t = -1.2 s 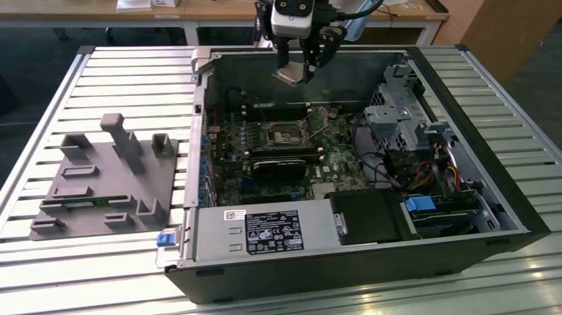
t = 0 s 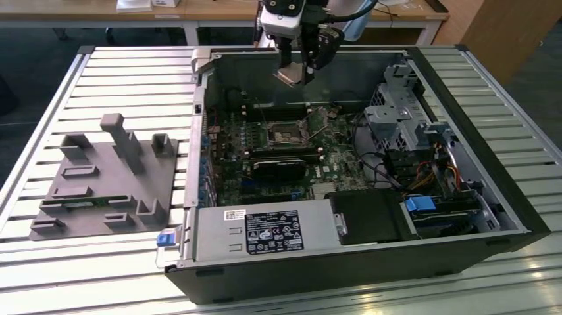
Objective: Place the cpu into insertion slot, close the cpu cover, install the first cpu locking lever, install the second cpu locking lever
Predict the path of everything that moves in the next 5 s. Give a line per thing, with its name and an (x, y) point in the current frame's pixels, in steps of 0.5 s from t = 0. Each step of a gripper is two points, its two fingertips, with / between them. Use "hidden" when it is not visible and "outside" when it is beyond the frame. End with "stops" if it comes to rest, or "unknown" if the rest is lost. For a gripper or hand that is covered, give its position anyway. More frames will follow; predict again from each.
silver CPU with gray handle: (292, 75) (292, 75) (291, 76) (291, 77) (290, 79) (290, 82) (290, 86) (289, 89) (288, 92) stops
gripper: (305, 90)/(286, 76) (305, 91)/(287, 76) (304, 91)/(287, 77) (304, 92)/(287, 78) (303, 95)/(287, 80) (303, 98)/(288, 83) (302, 102)/(289, 86) (301, 106)/(290, 89) (300, 108)/(291, 91) stops

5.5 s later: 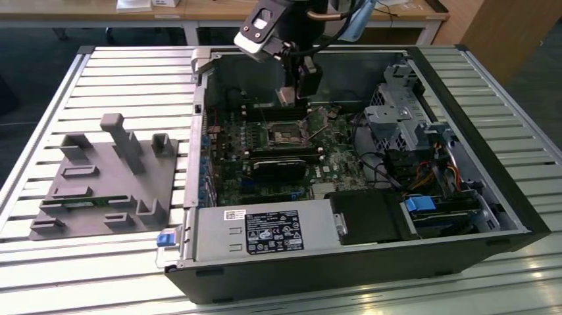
silver CPU with gray handle: (287, 97) (287, 98) (286, 99) (286, 99) (286, 100) (285, 101) (285, 102) (285, 103) (285, 106) (285, 108) (284, 111)
gripper: (299, 113)/(291, 96) (298, 114)/(292, 97) (298, 115)/(292, 97) (298, 115)/(293, 98) (297, 116)/(293, 98) (297, 117)/(294, 99) (296, 118)/(294, 100) (296, 120)/(293, 102) (296, 122)/(292, 105) stops

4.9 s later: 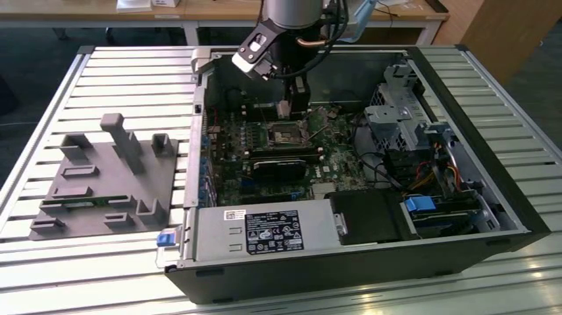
silver CPU with gray handle: (284, 110) (284, 113) (284, 115) (284, 118) (283, 119) (283, 119) stops
gripper: (294, 125)/(290, 108) (294, 128)/(290, 111) (293, 130)/(289, 114) (293, 133)/(289, 116) (292, 134)/(288, 118) stops

